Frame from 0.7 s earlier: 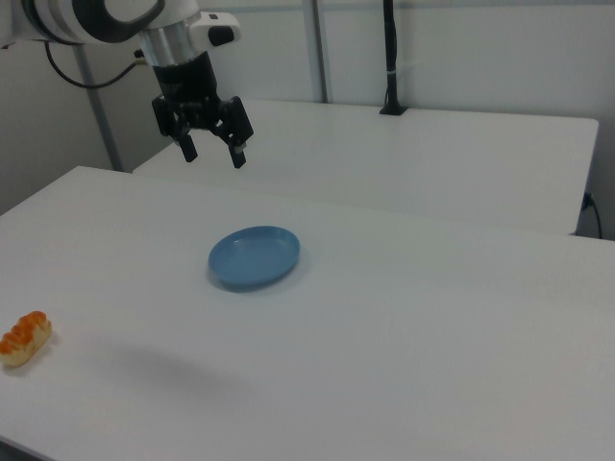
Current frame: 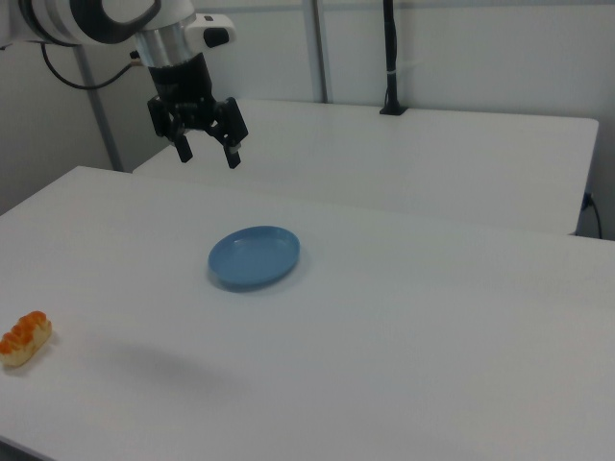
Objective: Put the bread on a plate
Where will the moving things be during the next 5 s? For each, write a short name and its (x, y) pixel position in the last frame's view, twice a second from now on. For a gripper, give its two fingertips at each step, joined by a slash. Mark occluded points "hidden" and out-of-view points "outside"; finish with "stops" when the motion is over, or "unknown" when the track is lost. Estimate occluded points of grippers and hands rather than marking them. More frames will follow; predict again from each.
orange-topped bread roll: (24, 339) (24, 339) (24, 339) (24, 339) (24, 339) (24, 339) (24, 339) (24, 339) (24, 339) (27, 331) (33, 310)
gripper: (235, 165)/(191, 161) (223, 174)/(179, 169) (224, 172)/(179, 167) (224, 174)/(180, 169) (207, 191)/(166, 185) (144, 232)/(107, 225) (83, 267)/(42, 266) (33, 296)/outside (40, 323)/(5, 319) (36, 341)/(2, 338) (33, 323)/(21, 321)

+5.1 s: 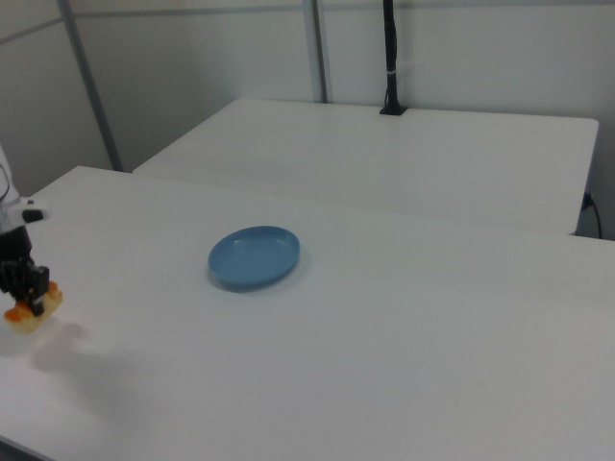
orange-topped bread roll: (34, 307) (110, 220) (167, 206) (224, 195) (236, 211) (245, 231) (252, 247) (254, 246) stops
gripper: (38, 314)/(26, 312) (118, 225)/(107, 222) (182, 198)/(170, 197) (233, 199)/(222, 198) (253, 230)/(242, 228) (254, 237)/(244, 235) (262, 243)/(242, 238) (264, 235)/(243, 229) (265, 202)/(241, 195) (242, 174)/(215, 168) (237, 149)/(201, 147)

